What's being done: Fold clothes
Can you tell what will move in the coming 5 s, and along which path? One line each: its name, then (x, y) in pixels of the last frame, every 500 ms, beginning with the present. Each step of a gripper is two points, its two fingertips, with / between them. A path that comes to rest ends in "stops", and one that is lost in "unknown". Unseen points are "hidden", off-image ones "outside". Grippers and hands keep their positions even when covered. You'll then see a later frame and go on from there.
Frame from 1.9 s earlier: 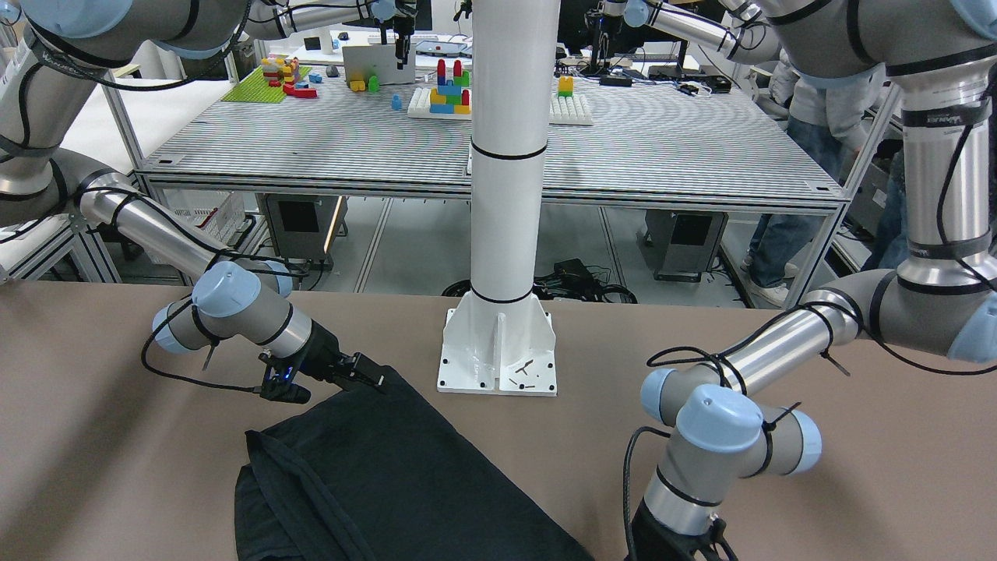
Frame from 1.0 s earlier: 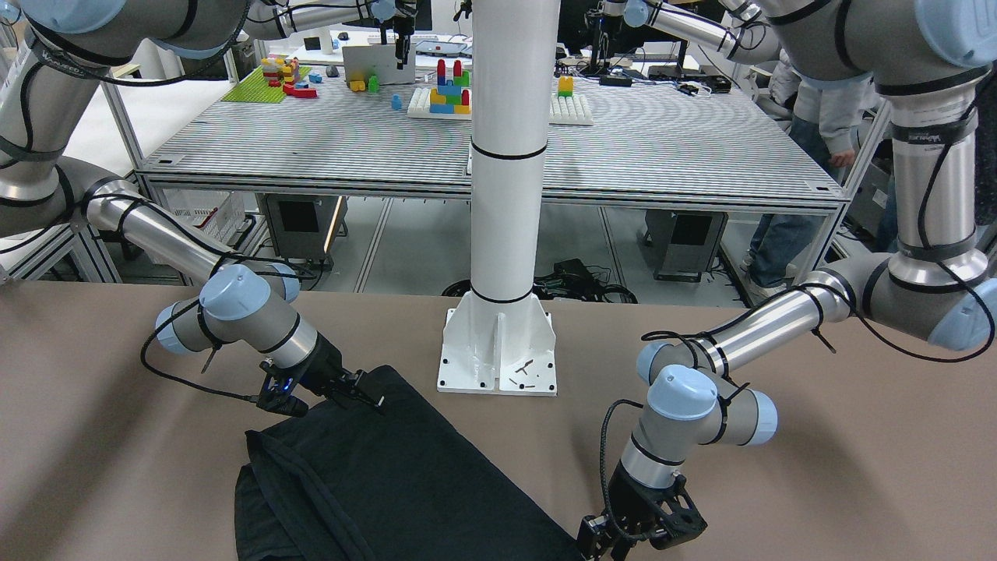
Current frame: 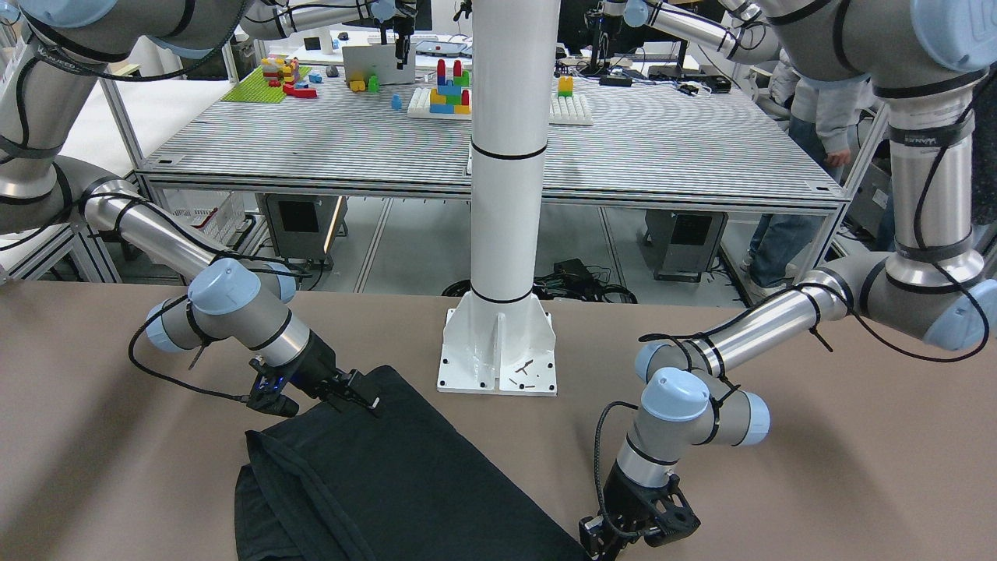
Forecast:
black garment: (386, 488) (405, 491) (423, 494) (441, 498) (457, 506) (470, 513) (470, 513) (470, 513) (470, 513) (467, 511) (458, 508)
left gripper: (375, 411)/(349, 393) (375, 415)/(346, 400) (374, 419)/(343, 407) (373, 424)/(339, 415) (370, 434)/(333, 426) (375, 445)/(334, 440) (407, 458)/(357, 461) (433, 462)/(377, 478) (430, 470)/(399, 476) (422, 470)/(408, 470) (405, 457)/(396, 457)

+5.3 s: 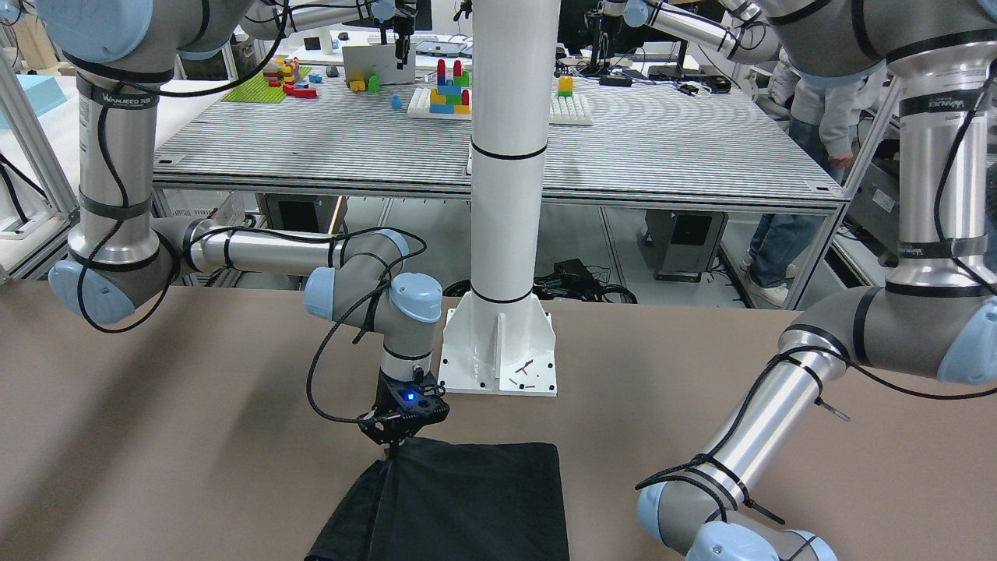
left gripper: (396, 450)/(389, 450) (392, 432)/(384, 432) (407, 432)/(376, 432) (422, 439)/(394, 423) (412, 442)/(391, 426) (403, 443)/(387, 429) (398, 440)/(384, 429) (395, 436)/(383, 427) (396, 428)/(388, 422) stops

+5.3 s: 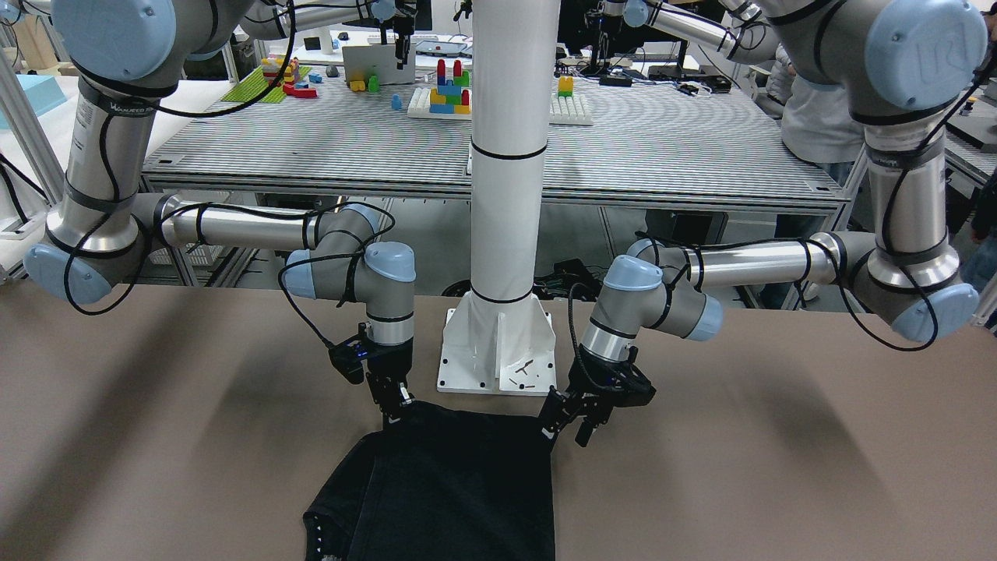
right gripper: (547, 438)/(581, 444) (540, 423)/(567, 428) (538, 417)/(558, 421) (539, 418)/(554, 421) (540, 419)/(549, 421) (541, 417)/(548, 418) (543, 411)/(550, 413) outside outside outside outside

